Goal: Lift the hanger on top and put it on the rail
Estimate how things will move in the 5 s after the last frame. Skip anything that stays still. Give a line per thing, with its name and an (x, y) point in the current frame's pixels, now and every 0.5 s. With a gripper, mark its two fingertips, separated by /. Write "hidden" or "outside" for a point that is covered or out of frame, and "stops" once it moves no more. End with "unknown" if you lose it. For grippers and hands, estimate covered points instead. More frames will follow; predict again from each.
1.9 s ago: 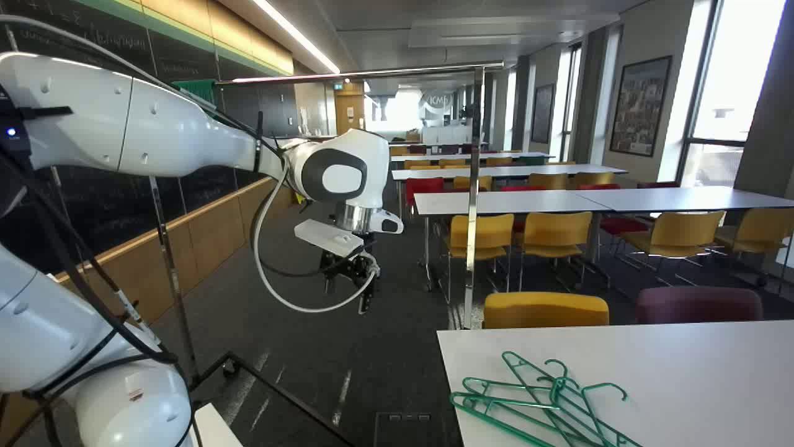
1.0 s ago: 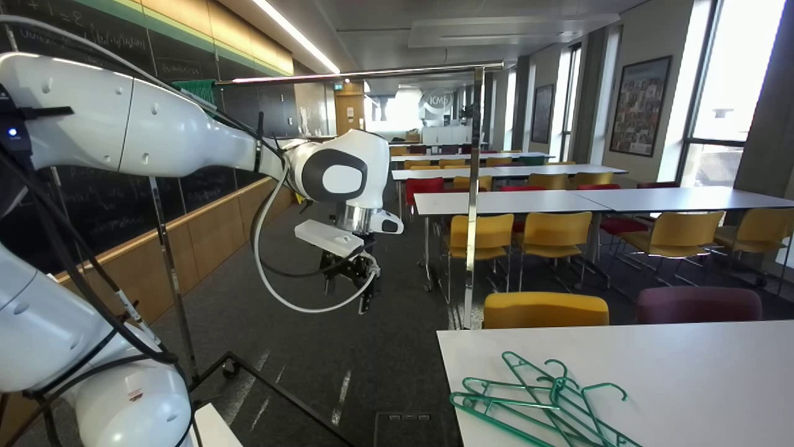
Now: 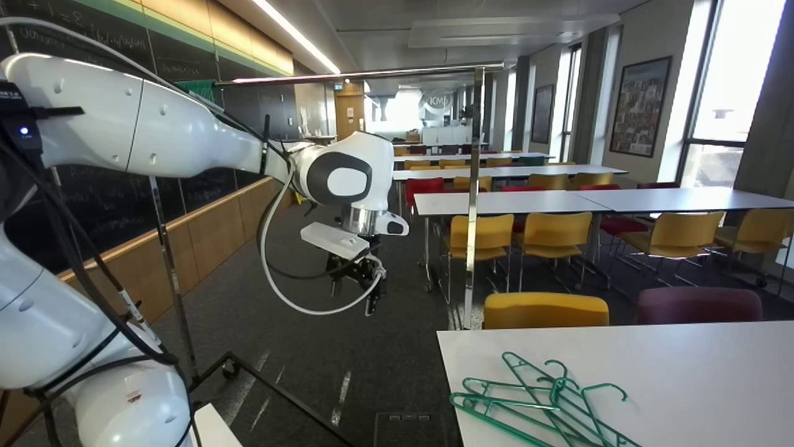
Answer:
gripper: (370, 314)/(339, 298) (433, 322)/(403, 305) (474, 340)/(445, 319) (474, 341)/(446, 320) (486, 350)/(466, 325) (478, 358)/(474, 331) (478, 361)/(483, 336) (477, 362)/(482, 337) (481, 393)/(489, 369) (502, 418)/(515, 395) (519, 429)/(533, 406)

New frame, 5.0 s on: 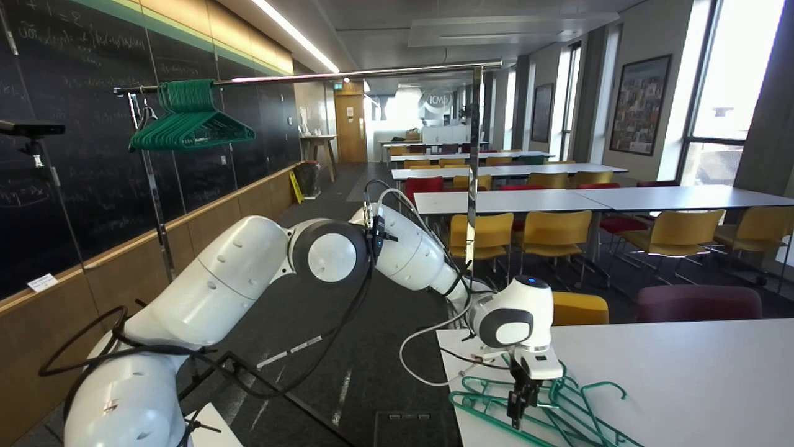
gripper: (519, 429)/(533, 406) (529, 436)/(543, 412) (530, 441)/(544, 418) (525, 445)/(538, 424) (528, 444)/(533, 435) (529, 442)/(530, 439) (528, 445)/(532, 437) (528, 445)/(533, 436) (529, 443)/(534, 436) stops

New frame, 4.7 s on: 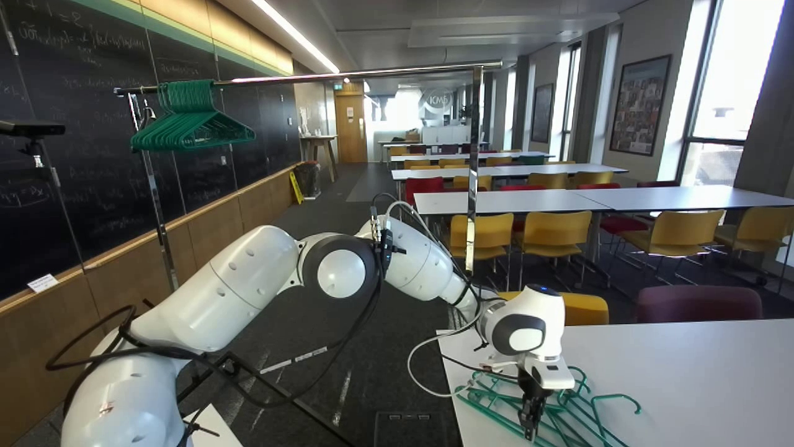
green plastic hanger: (546, 420) (551, 410) (556, 400) (534, 375) (493, 340) (449, 311) (405, 288) (385, 259) (394, 242) (395, 222) (388, 206)
gripper: (531, 441)/(534, 435) (532, 439)/(533, 436) (536, 420)/(537, 417) (521, 391)/(522, 389) (483, 351)/(483, 349) (448, 336)/(446, 333) (409, 317)/(407, 314) (388, 287)/(386, 284) (395, 271)/(394, 268) (399, 250)/(398, 247) (388, 231)/(387, 228)

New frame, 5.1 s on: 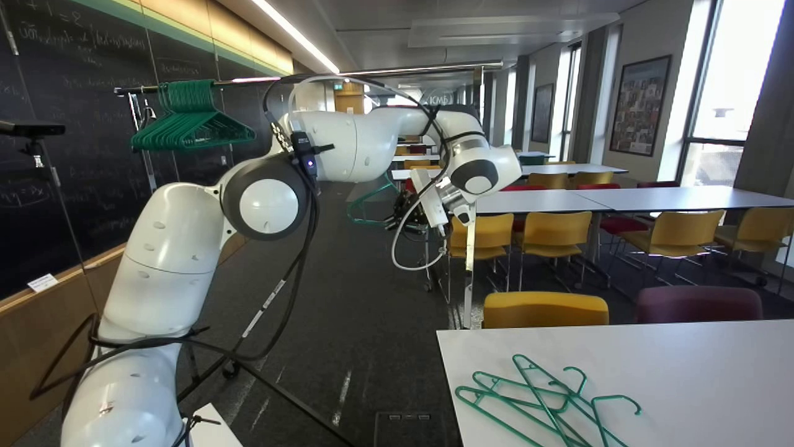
green plastic hanger: (386, 204) (380, 195) (376, 190) (375, 189) (362, 150) (361, 134) (363, 134) (360, 123) (362, 128) (365, 137) (357, 130)
gripper: (387, 230)/(386, 226) (384, 221)/(382, 218) (381, 213)/(379, 211) (381, 214)/(379, 211) (377, 172)/(375, 169) (386, 152)/(384, 150) (387, 150)/(386, 148) (385, 133)/(384, 131) (388, 142)/(386, 140) (391, 153)/(389, 151) (384, 137)/(382, 135)

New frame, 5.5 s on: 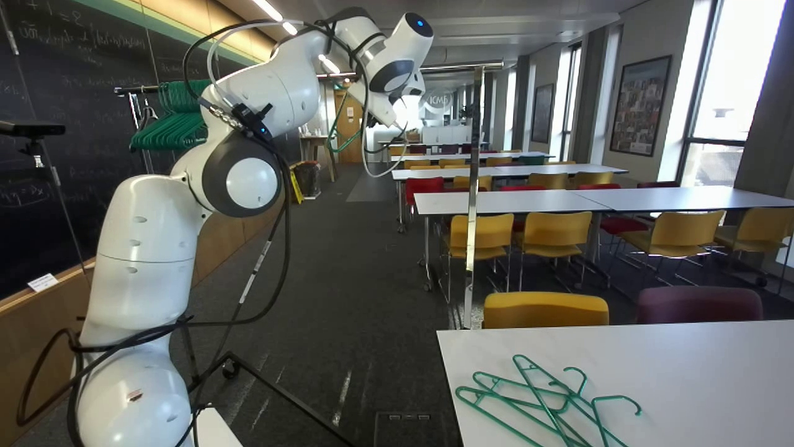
green plastic hanger: (347, 119) (336, 112) (333, 108) (330, 105) (336, 107) (354, 121) (367, 129) (363, 117) (365, 110) (377, 113) (386, 114)
gripper: (371, 127)/(369, 125) (354, 131)/(353, 129) (351, 127)/(350, 125) (346, 124)/(346, 121) (340, 119)/(339, 116) (359, 140)/(359, 138) (368, 149)/(367, 147) (360, 127)/(359, 125) (361, 127)/(360, 124) (370, 135)/(370, 132) (376, 138)/(375, 136)

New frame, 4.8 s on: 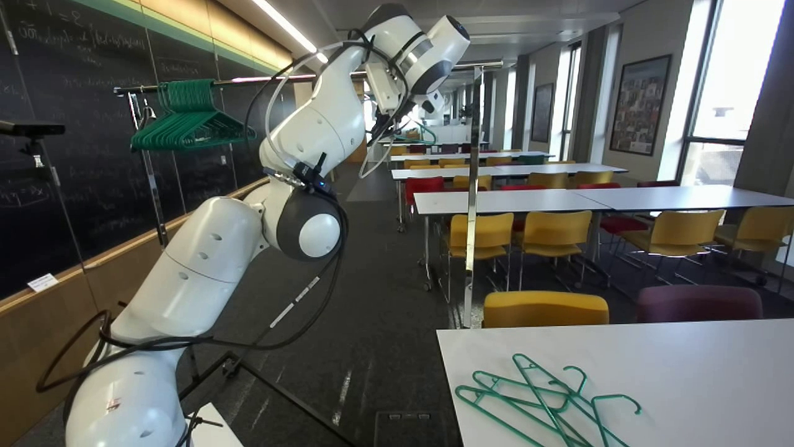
green plastic hanger: (386, 115) (387, 113) (382, 113) (373, 112) (365, 111) (351, 108) (341, 104) (341, 105) (347, 109) (350, 112) (347, 118)
gripper: (375, 139)/(374, 136) (376, 137)/(375, 135) (373, 134)/(372, 132) (368, 131)/(366, 128) (361, 131)/(359, 129) (351, 133)/(350, 131) (338, 123)/(337, 121) stops

